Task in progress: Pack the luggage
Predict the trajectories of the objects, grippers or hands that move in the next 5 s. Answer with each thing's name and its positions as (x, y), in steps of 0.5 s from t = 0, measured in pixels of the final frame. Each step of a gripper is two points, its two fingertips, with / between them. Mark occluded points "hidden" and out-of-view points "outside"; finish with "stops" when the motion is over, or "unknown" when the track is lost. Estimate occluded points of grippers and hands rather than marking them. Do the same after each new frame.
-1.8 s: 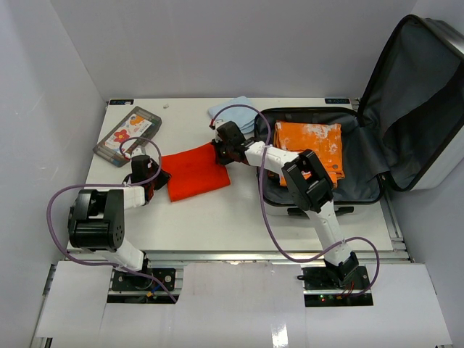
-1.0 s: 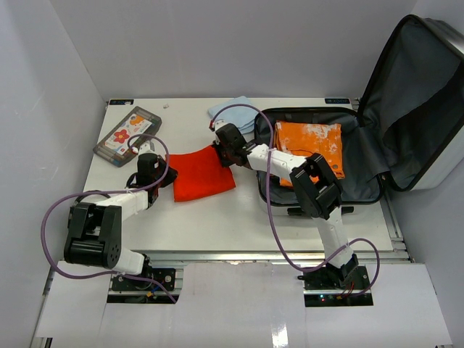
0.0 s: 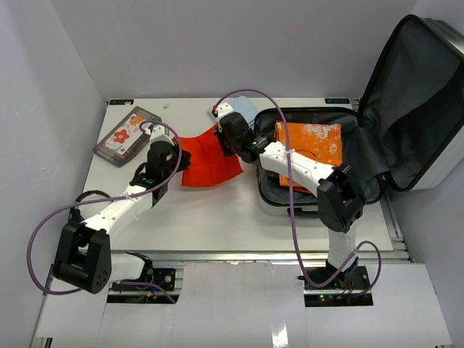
folded red cloth: (210, 159) (221, 147) (261, 135) (283, 141) (296, 145) (309, 150) stops
robot's left gripper: (189, 154)/(189, 154) (208, 137)/(208, 137) (243, 126)/(243, 126) (285, 138)/(285, 138) (287, 141)/(287, 141) (279, 140)/(289, 142) (278, 138)/(289, 141) (293, 149)/(293, 149) (283, 168)/(283, 168) (272, 154)/(286, 159) (201, 114)/(216, 110)
robot's right gripper: (224, 144)/(225, 144) (238, 133)/(238, 133) (279, 122)/(279, 122) (329, 135)/(329, 135) (342, 137)/(342, 138) (338, 140)/(353, 143) (336, 136)/(343, 138) (337, 154)/(340, 155) (337, 157)/(339, 158) (337, 151)/(340, 152) (304, 146)/(313, 147)

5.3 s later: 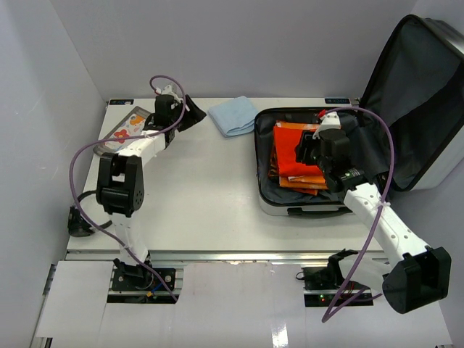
folded light blue cloth: (234, 116) (234, 116) (234, 116) (234, 116) (233, 117) (232, 118) (219, 142) (210, 158) (210, 159) (210, 161) (207, 167)
robot's left gripper: (193, 121)/(206, 115) (205, 134)/(214, 127) (210, 131)/(219, 122) (217, 130)/(226, 121) (217, 129)/(225, 121) (219, 130)/(223, 127) (208, 157)/(208, 157) (189, 174)/(200, 165) (188, 168)/(199, 158) (194, 168)/(194, 168) (190, 177)/(190, 177)
robot's right gripper: (296, 148)/(308, 148) (290, 149)/(303, 148) (289, 151)/(302, 149) (289, 152)/(303, 150) (288, 151)/(302, 149) (289, 151)/(303, 150) (272, 151)/(287, 148) (224, 135)/(238, 129) (220, 140)/(233, 133) (217, 146)/(232, 138) (213, 159)/(228, 152)

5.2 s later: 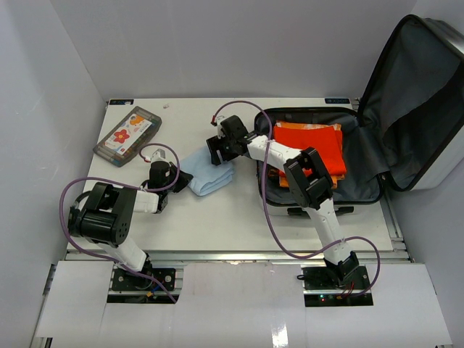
folded light blue cloth: (207, 170) (212, 166) (224, 157) (259, 151) (302, 144) (310, 143) stops
robot's left gripper: (190, 176)/(190, 176) (191, 176)/(191, 176) (207, 160)/(207, 160) (254, 129)/(254, 129) (290, 140)/(290, 140) (292, 139)/(298, 139) (288, 139)/(300, 144) (274, 131)/(288, 137) (197, 127)/(210, 123) (144, 128)/(155, 117) (134, 126)/(147, 123)
robot's right gripper: (213, 162)/(227, 155) (221, 162)/(222, 162) (229, 150)/(230, 149) (273, 129)/(274, 128) (326, 135)/(326, 136) (323, 140)/(334, 141) (331, 128)/(347, 132) (323, 148)/(323, 148) (310, 137)/(310, 137) (290, 147)/(291, 147) (299, 146)/(307, 145)

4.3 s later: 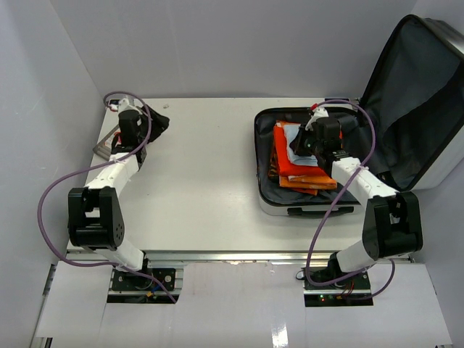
plastic case with flower label: (128, 136) (128, 136) (128, 136) (126, 135) (122, 134) (121, 136) (150, 141) (175, 140) (192, 133) (222, 117) (251, 113)
robot's left gripper: (156, 128)/(167, 119) (135, 120)/(148, 114) (136, 138)/(148, 141) (142, 141)/(151, 145) (138, 138)/(144, 141) (139, 139)/(141, 140) (170, 148)/(171, 149) (186, 130)/(188, 130) (199, 126)/(200, 126) (222, 101)/(223, 101) (254, 105)/(255, 104)
robot's right gripper: (291, 144)/(291, 144) (295, 148)/(302, 147) (303, 146)/(313, 145) (301, 149)/(311, 148) (301, 149)/(312, 148) (302, 149)/(312, 148) (301, 149)/(312, 148) (300, 149)/(311, 148) (299, 150)/(310, 149) (302, 151)/(314, 151) (305, 151)/(317, 151)

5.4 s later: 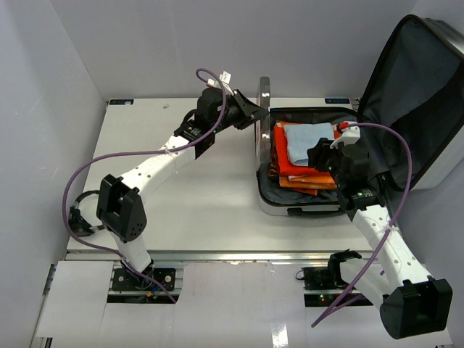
plastic case with flower label: (263, 123) (265, 126) (267, 133) (269, 140) (271, 144) (273, 142) (276, 142) (276, 142) (280, 145) stops
robot's left gripper: (266, 112)/(267, 111) (272, 110)/(273, 109) (281, 113)/(282, 112) (279, 122)/(280, 121) (271, 127)/(272, 126) (271, 123)/(276, 117) (265, 123)/(274, 118) (228, 113)/(242, 110) (210, 133)/(225, 131) (199, 131)/(214, 127) (159, 145)/(173, 132)
robot's right gripper: (309, 150)/(321, 150) (309, 149)/(321, 150) (309, 149)/(321, 150) (310, 149)/(322, 150) (310, 149)/(322, 150) (310, 150)/(322, 150) (310, 150)/(319, 151) (285, 135)/(286, 135) (274, 127)/(275, 126) (279, 126)/(280, 126) (289, 126)/(294, 124)

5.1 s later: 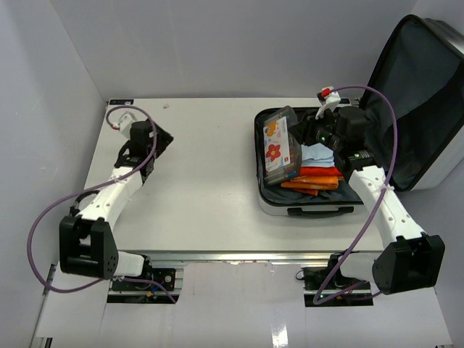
black headphones: (92, 213) (92, 213) (92, 213) hidden hidden hidden (106, 218) (139, 195) (167, 167) (188, 161) (204, 158)
robot's left gripper: (154, 148)/(167, 134) (111, 198)/(118, 179) (105, 222)/(109, 204) (105, 215)/(111, 197) (108, 214)/(115, 198) (108, 217)/(113, 202) (111, 209)/(111, 209) (146, 181)/(146, 181) (188, 154)/(188, 154) (213, 159)/(213, 159) (226, 165)/(226, 165)
robot's right gripper: (289, 128)/(294, 126) (292, 138)/(297, 136) (294, 137)/(301, 136) (295, 139)/(302, 138) (297, 140)/(304, 139) (296, 140)/(303, 139) (296, 140)/(303, 139) (299, 138)/(306, 137) (289, 141)/(302, 139) (242, 138)/(258, 135) (215, 142)/(231, 138)

